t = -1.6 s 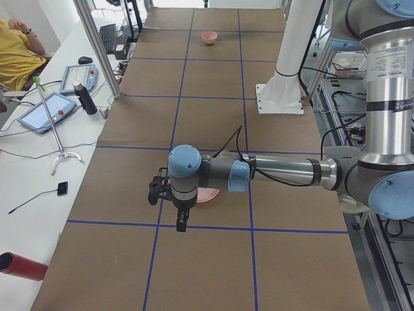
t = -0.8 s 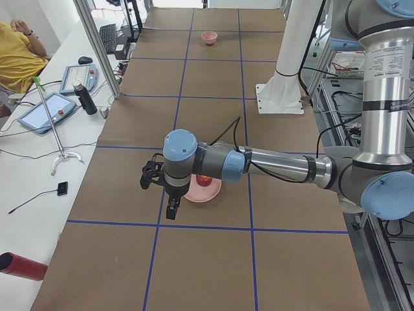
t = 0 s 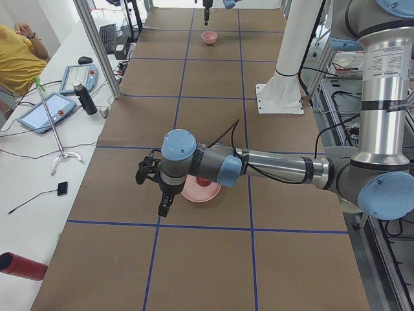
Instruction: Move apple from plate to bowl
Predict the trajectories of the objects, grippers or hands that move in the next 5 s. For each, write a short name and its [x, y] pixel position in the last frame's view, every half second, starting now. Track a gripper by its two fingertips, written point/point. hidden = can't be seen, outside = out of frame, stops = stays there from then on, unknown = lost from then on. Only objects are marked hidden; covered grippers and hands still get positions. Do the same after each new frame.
small pink bowl: [209, 38] [209, 38] [209, 38] [206, 38] [201, 43] [203, 60] [204, 77] [205, 86] [206, 89] [206, 91] [206, 92]
robot's right gripper: [207, 26]/[207, 21] [209, 32]/[208, 27] [210, 34]/[210, 31] [210, 34]/[210, 33] [200, 37]/[200, 37] [196, 54]/[196, 54] [204, 73]/[204, 73] [210, 83]/[210, 83] [210, 85]/[210, 84] stops

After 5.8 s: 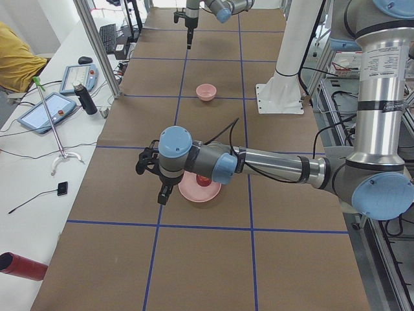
red apple: [204, 178] [204, 178] [204, 178] [204, 178] [204, 178] [204, 178] [204, 177] [205, 177] [205, 164] [202, 130] [199, 95]
robot's left gripper: [165, 200]/[174, 179] [161, 179]/[171, 160] [174, 165]/[181, 150] [188, 173]/[195, 159] [195, 179]/[202, 164] [198, 182]/[205, 167] [198, 188]/[205, 173] [198, 187]/[204, 173] [200, 175]/[205, 162] [191, 138]/[195, 127] [197, 100]/[198, 92]
robot's right gripper: [191, 51]/[192, 44] [190, 24]/[188, 18] [206, 7]/[203, 1] [213, 6]/[210, 0] stops

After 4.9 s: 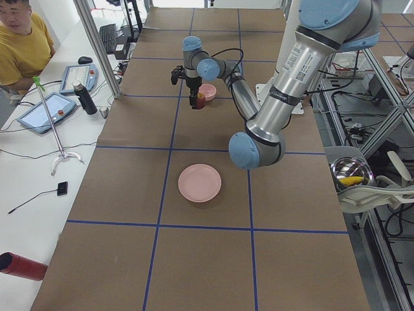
red apple: [199, 101] [202, 81] [205, 83] [207, 85] [209, 87] [209, 88] [206, 91] [206, 91] hidden hidden [206, 91]
robot's left gripper: [194, 109]/[196, 99] [199, 88]/[199, 80] [202, 90]/[202, 83] [204, 94]/[204, 86] [206, 94]/[206, 86] [207, 95]/[207, 87] [206, 94]/[207, 84] [201, 92]/[202, 81] [187, 110]/[192, 99] [165, 157]/[175, 143] [172, 210]/[183, 190]

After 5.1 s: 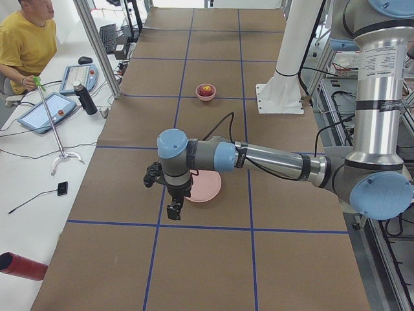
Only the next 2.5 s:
robot's left gripper: [177, 218]/[187, 198] [184, 226]/[192, 203] [183, 220]/[189, 196] stops

